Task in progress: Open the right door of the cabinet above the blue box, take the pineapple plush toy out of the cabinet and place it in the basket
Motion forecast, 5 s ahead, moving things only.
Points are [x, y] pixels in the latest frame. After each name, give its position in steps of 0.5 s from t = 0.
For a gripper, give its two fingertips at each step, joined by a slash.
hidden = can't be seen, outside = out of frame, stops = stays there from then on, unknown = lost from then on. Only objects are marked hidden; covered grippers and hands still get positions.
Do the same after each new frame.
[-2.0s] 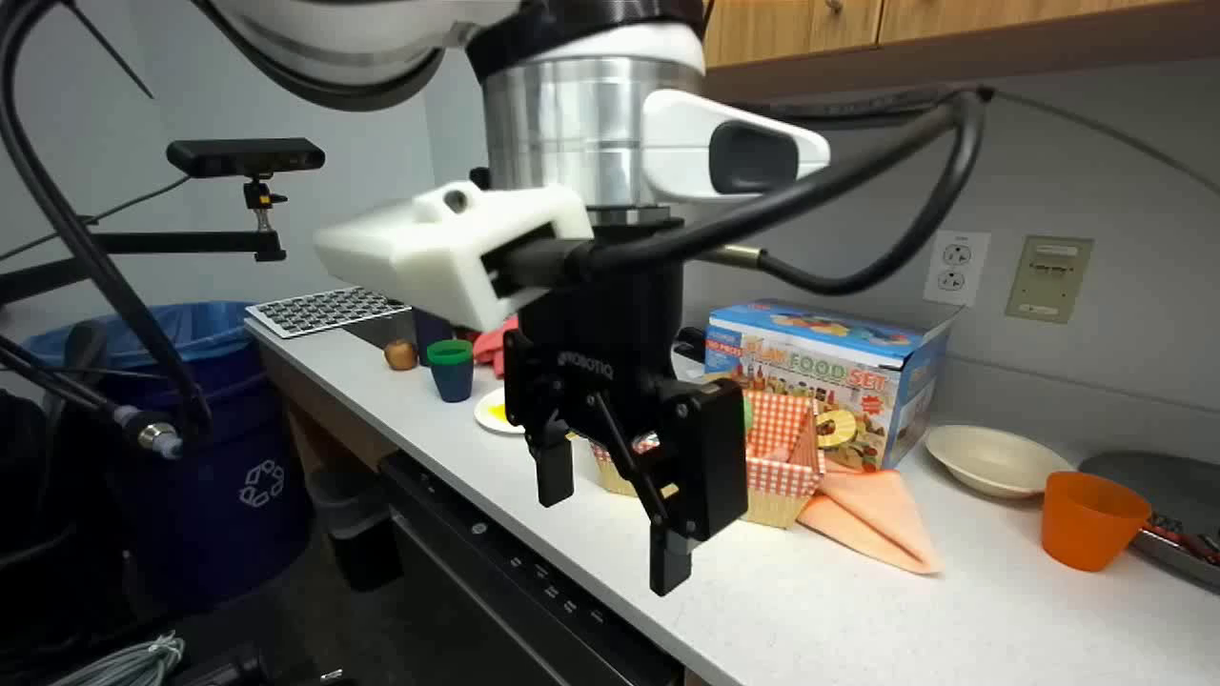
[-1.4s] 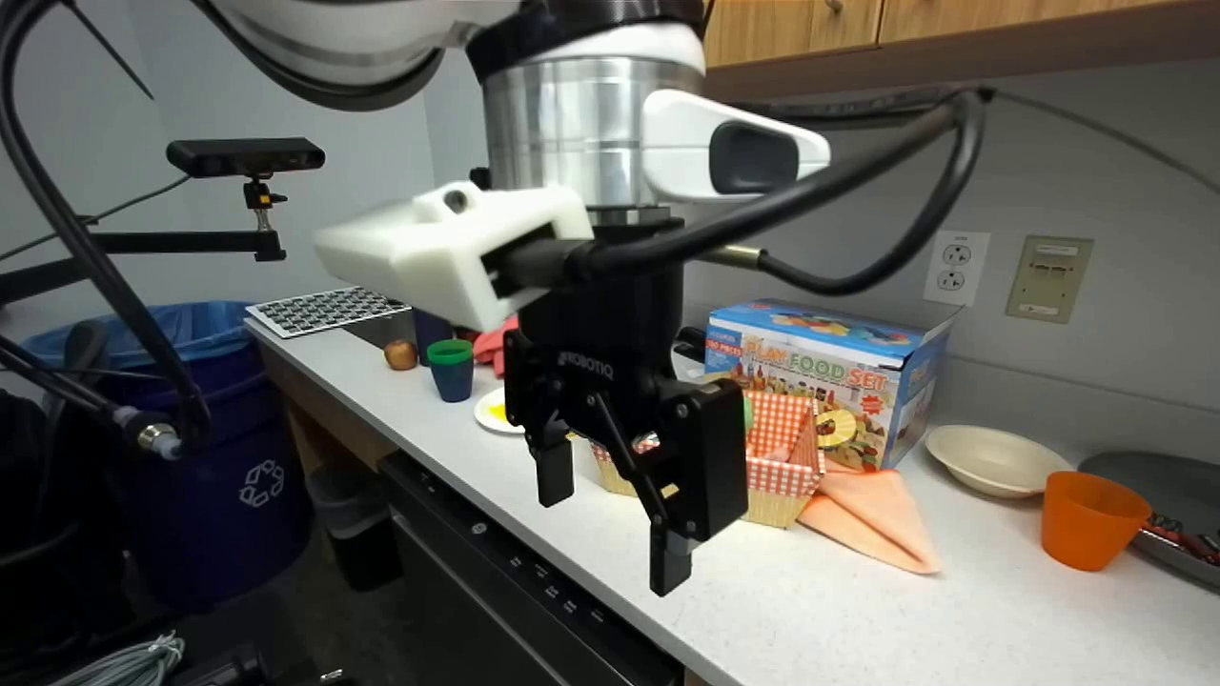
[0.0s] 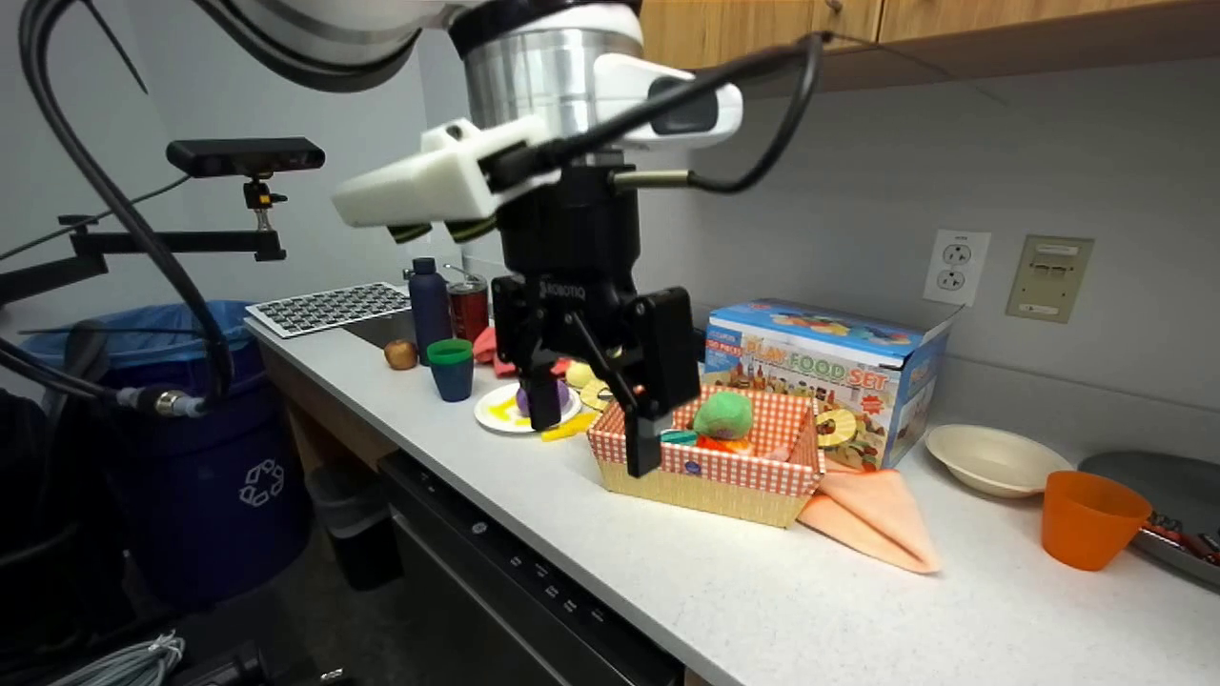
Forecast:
wooden cabinet door: [991, 15] [991, 15] [991, 15] [991, 15] [991, 15] [991, 15] [991, 15] [991, 15] [991, 15] [991, 15] [961, 10]
black robot gripper: [545, 425]/[644, 471] [553, 280]/[642, 274] [555, 253]/[642, 240] [665, 136]/[770, 79] outside outside outside outside outside outside outside

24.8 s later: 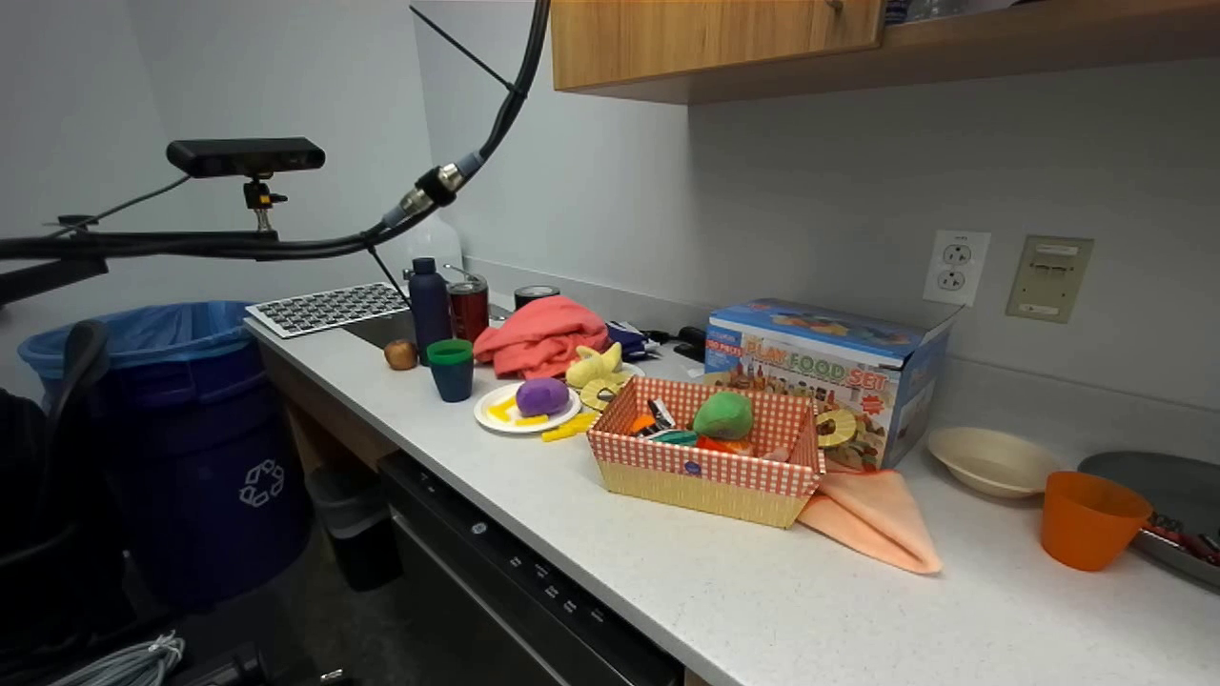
pineapple plush toy: hidden hidden hidden hidden hidden hidden hidden hidden [864, 154] [855, 253] [816, 297]
black robot gripper: outside outside outside outside outside outside outside outside outside [835, 158]/[849, 155] [799, 213]/[810, 210]

